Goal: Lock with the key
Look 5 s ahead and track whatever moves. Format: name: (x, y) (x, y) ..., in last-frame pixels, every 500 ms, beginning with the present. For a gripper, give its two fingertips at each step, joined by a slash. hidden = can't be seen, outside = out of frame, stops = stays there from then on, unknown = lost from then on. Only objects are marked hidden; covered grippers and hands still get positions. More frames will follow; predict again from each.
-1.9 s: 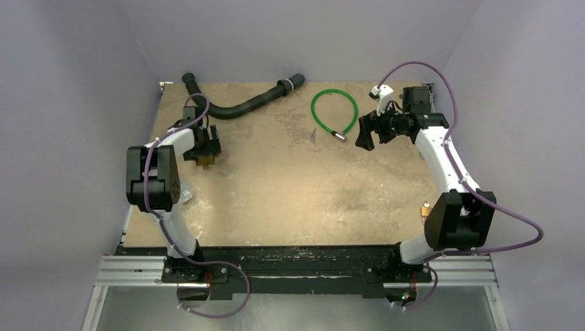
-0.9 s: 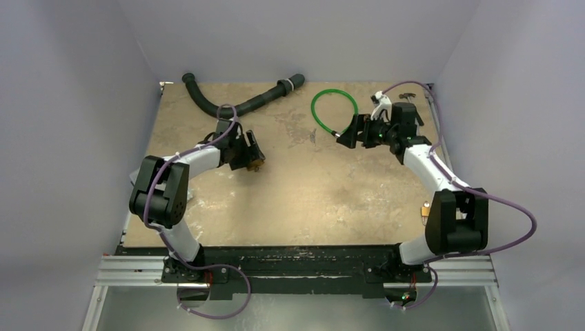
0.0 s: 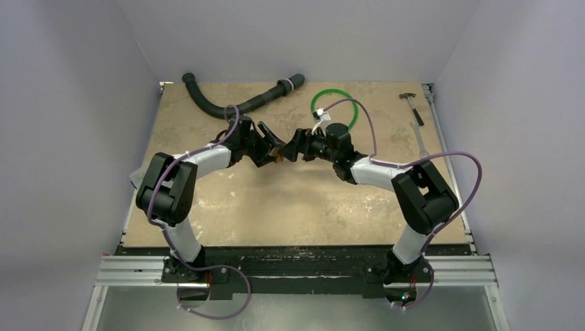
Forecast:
large brass padlock: (273, 153) (275, 152) (277, 151) (285, 141) (291, 144) (294, 153) (294, 161) (295, 164) (295, 169) (291, 182) (296, 171)
small silver key: hidden hidden hidden hidden (310, 155) hidden hidden hidden (310, 173) (308, 185) (312, 173)
robot's left gripper: (276, 158)/(286, 146) (277, 155)/(287, 143) (279, 153)/(289, 140) (278, 146)/(290, 133) (261, 124)/(278, 132) (268, 143)/(273, 161) (285, 159)/(286, 171) (289, 162)/(288, 172) (287, 174)/(287, 175) (285, 180)/(285, 181) (287, 167)/(287, 168)
robot's right gripper: (280, 150)/(295, 148) (277, 150)/(290, 149) (281, 148)/(284, 148) (286, 142)/(289, 142) (303, 146)/(306, 147) (302, 152)/(303, 151) (302, 164)/(303, 163) (301, 168)/(302, 167) (300, 169)/(302, 168) (314, 154)/(320, 138) (321, 158)/(331, 135)

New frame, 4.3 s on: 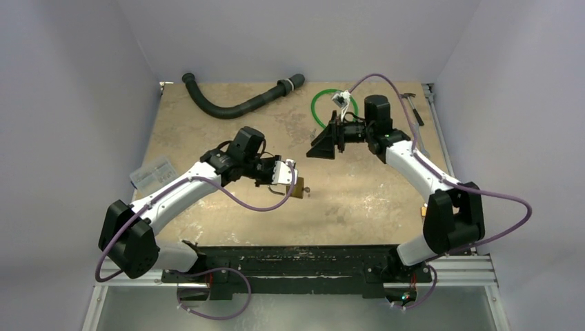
large brass padlock: (289, 187) (294, 175) (298, 166) (301, 161) (301, 160) (304, 152) (305, 148) (307, 149) (308, 151) stops
small silver key: (307, 190) (311, 178) (314, 168) (316, 164) hidden hidden hidden hidden hidden hidden hidden
robot's left gripper: (285, 178)/(285, 180) (287, 172)/(287, 173) (290, 157)/(290, 158) (295, 156)/(295, 157) (296, 156)/(296, 157) (296, 131)/(299, 150) (282, 133)/(287, 150) (290, 146)/(290, 148) (291, 148)/(292, 150) (297, 154)/(298, 158) (301, 155)/(301, 156)
robot's right gripper: (307, 154)/(311, 145) (320, 159)/(330, 137) (314, 166)/(320, 140) (302, 179)/(306, 155) (302, 167)/(302, 163) (299, 162)/(301, 158) (306, 154)/(307, 150) (305, 158)/(306, 154) stops

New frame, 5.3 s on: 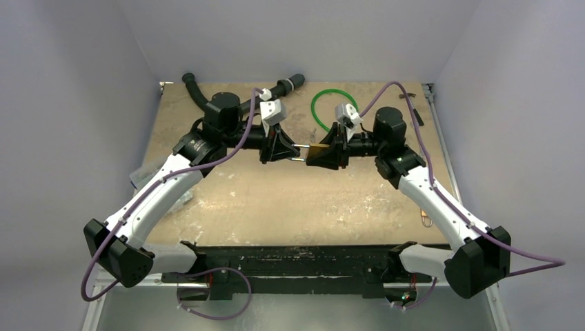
large brass padlock: (308, 154) (307, 153) (306, 140) (310, 131) (314, 121) (317, 110) (318, 106) (317, 106) (314, 111) (309, 120) (306, 128)
robot's left gripper: (302, 153)/(303, 154) (305, 151)/(305, 153) (302, 139)/(302, 141) (309, 125)/(309, 126) (310, 112)/(310, 114) (312, 102)/(312, 103) (312, 97)/(312, 98) (312, 98)/(312, 99) (309, 102)/(309, 104) (294, 117)/(296, 129) (292, 128)/(292, 132)
robot's right gripper: (305, 161)/(305, 156) (303, 162)/(303, 158) (302, 155)/(302, 149) (304, 146)/(301, 125) (312, 138)/(309, 117) (308, 135)/(306, 121) (305, 132)/(303, 123) (305, 128)/(303, 121) (304, 125)/(303, 122) (303, 134)/(302, 131) (301, 144)/(300, 140)

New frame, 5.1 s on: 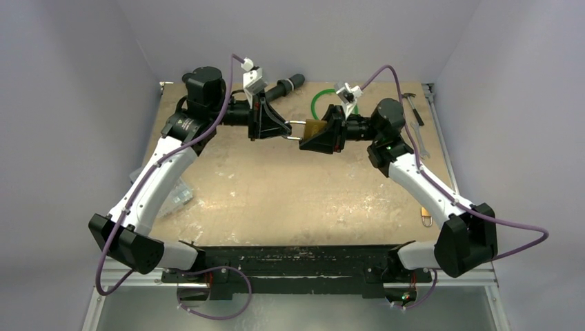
large brass padlock: (305, 131) (304, 133) (304, 133) (304, 131) (302, 128) (300, 121) (299, 127) (298, 133) (298, 133) (297, 133) (290, 119)
small silver key: hidden hidden hidden hidden hidden hidden (319, 133) (317, 140) (316, 141) (315, 141) (325, 147)
robot's left gripper: (292, 130)/(292, 131) (296, 135)/(296, 136) (298, 135)/(299, 136) (300, 134)/(301, 135) (292, 128)/(292, 129) (291, 114)/(291, 115) (290, 122)/(290, 123) (290, 127)/(291, 128) (290, 126)/(291, 127) (289, 125)/(290, 126) (282, 112)/(283, 113)
robot's right gripper: (299, 146)/(299, 142) (297, 148)/(297, 144) (296, 149)/(295, 145) (295, 147)/(293, 143) (293, 145)/(292, 141) (290, 138)/(291, 132) (305, 145)/(306, 129) (310, 144)/(310, 137) (314, 147)/(314, 142) (316, 148)/(316, 143) (325, 150)/(326, 146)

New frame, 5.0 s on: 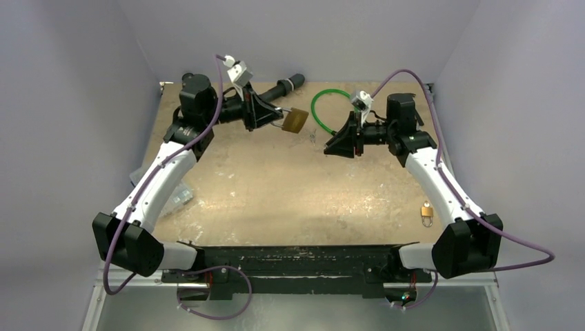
large brass padlock: (290, 119) (279, 109) (274, 108) (272, 110) (273, 123) (280, 133) (291, 142) (292, 141) (293, 143) (313, 157) (339, 167)
small silver key: (325, 147) (323, 157) (312, 164) (313, 170) (313, 167) (313, 167) hidden (313, 167) hidden hidden (313, 167)
robot's left gripper: (283, 113)/(283, 114) (273, 103)/(274, 103) (268, 102)/(269, 103) (267, 104)/(268, 104) (268, 118)/(269, 119) (278, 127)/(278, 127) (287, 134)/(288, 134) (288, 131)/(289, 132) (289, 133)/(290, 134) (269, 115)/(284, 119) (266, 111)/(282, 116)
robot's right gripper: (325, 150)/(325, 146) (325, 153)/(327, 150) (309, 160)/(312, 157) (310, 167)/(313, 165) (304, 158)/(317, 145) (299, 147)/(311, 119) (289, 158)/(298, 129) (290, 153)/(301, 128) (292, 153)/(301, 134) (320, 161)/(332, 146) (338, 180)/(353, 172)

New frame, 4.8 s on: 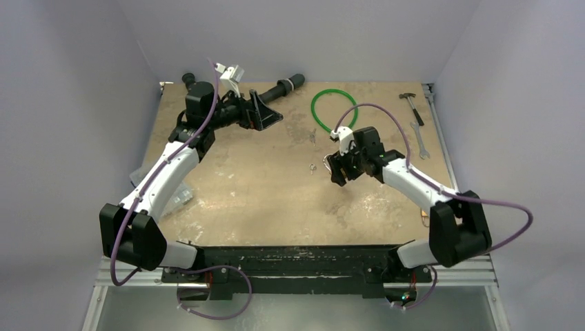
small brass padlock: (426, 215) hidden hidden (426, 215) (426, 215) (426, 215) (426, 215) (423, 217) (414, 182) (369, 134) (346, 129)
robot's left gripper: (266, 111)/(282, 116) (265, 112)/(281, 117) (264, 112)/(281, 118) (264, 116)/(280, 121) (261, 119)/(278, 125) (261, 117)/(278, 123) (261, 115)/(278, 122) (261, 115)/(278, 122) (261, 114)/(278, 123) (290, 124)/(304, 140) (319, 138)/(334, 150)
robot's right gripper: (334, 178)/(348, 168) (337, 175)/(351, 168) (334, 174)/(353, 165) (351, 156)/(373, 148) (406, 175)/(433, 173) (415, 204)/(437, 204) (414, 212)/(433, 212) (415, 212)/(426, 213) (412, 173)/(422, 174) (366, 123)/(372, 125) (346, 116)/(351, 120)

